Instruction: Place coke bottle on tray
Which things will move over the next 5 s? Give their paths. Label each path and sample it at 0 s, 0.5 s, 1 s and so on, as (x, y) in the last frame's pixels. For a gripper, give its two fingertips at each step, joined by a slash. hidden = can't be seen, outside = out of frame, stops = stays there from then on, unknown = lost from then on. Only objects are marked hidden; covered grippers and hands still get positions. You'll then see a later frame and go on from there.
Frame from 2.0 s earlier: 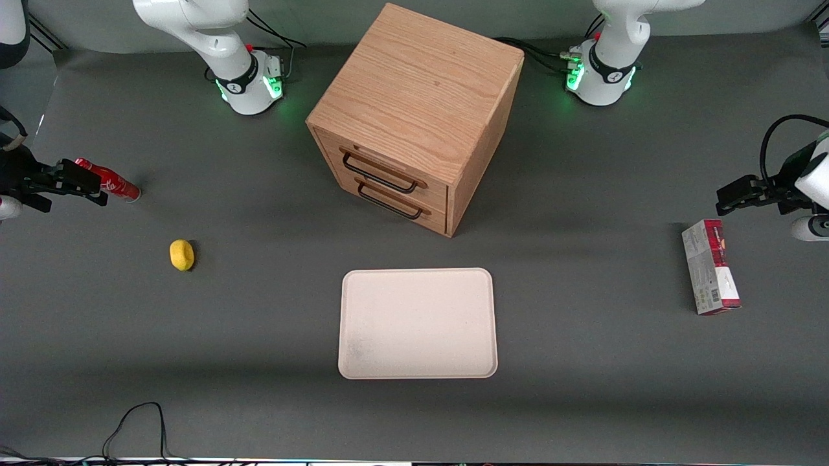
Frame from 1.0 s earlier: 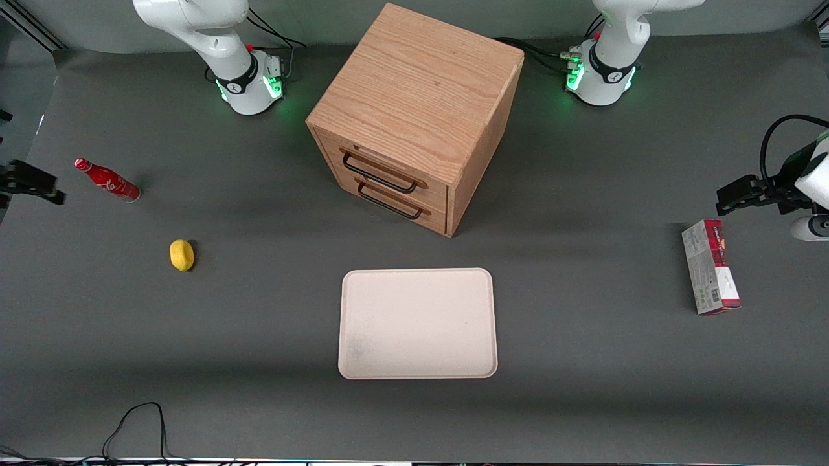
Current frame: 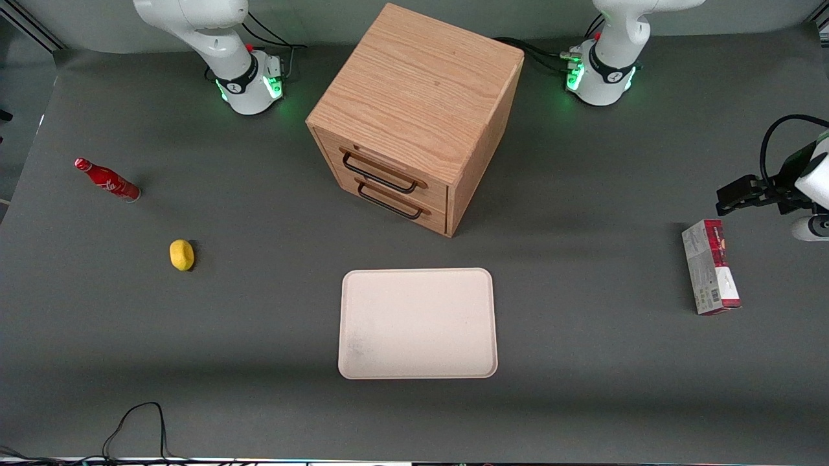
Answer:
red coke bottle: (113, 183) (113, 183) (113, 183) (113, 183) (113, 183) (113, 183) (105, 181) (74, 176) (43, 170) (12, 167) (25, 189)
gripper: outside outside/(13, 102) (1, 123)/(41, 118) (40, 157)/(77, 153) (67, 170)/(101, 166) (67, 166)/(101, 161) (77, 169)/(101, 165) (85, 170)/(96, 167) (46, 168)/(59, 165) outside outside

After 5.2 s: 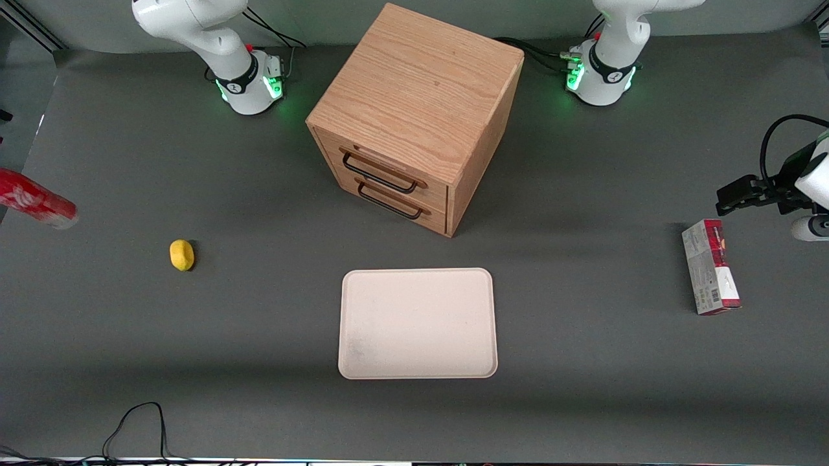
red coke bottle: (30, 198) (199, 236) (295, 253) (340, 293) (354, 322) (354, 331) stops
gripper: outside (165, 229)/(183, 220) (286, 229)/(303, 221) (318, 280)/(333, 272) (344, 317)/(357, 311) (343, 324)/(355, 318) (333, 331)/(365, 315) (324, 328)/(364, 309) (263, 260)/(312, 239) (177, 238)/(231, 223) (79, 220)/(133, 215)

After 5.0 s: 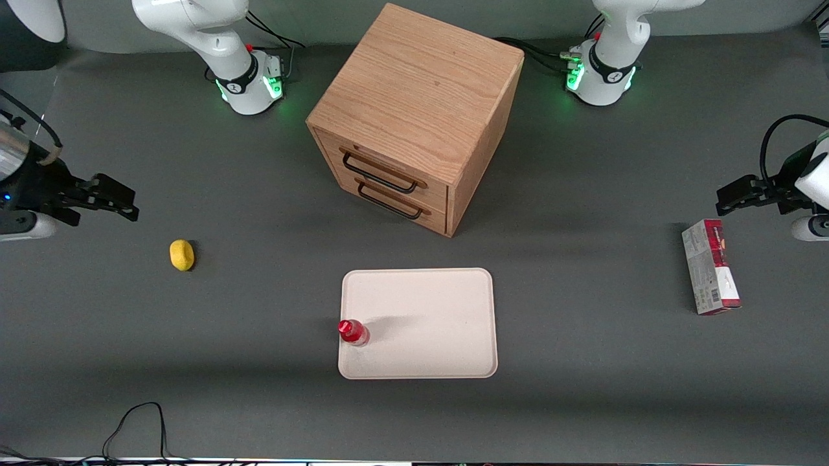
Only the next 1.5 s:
gripper: (81, 221)/(135, 216) (63, 203)/(115, 201) (54, 203)/(105, 202) (54, 203)/(105, 202)

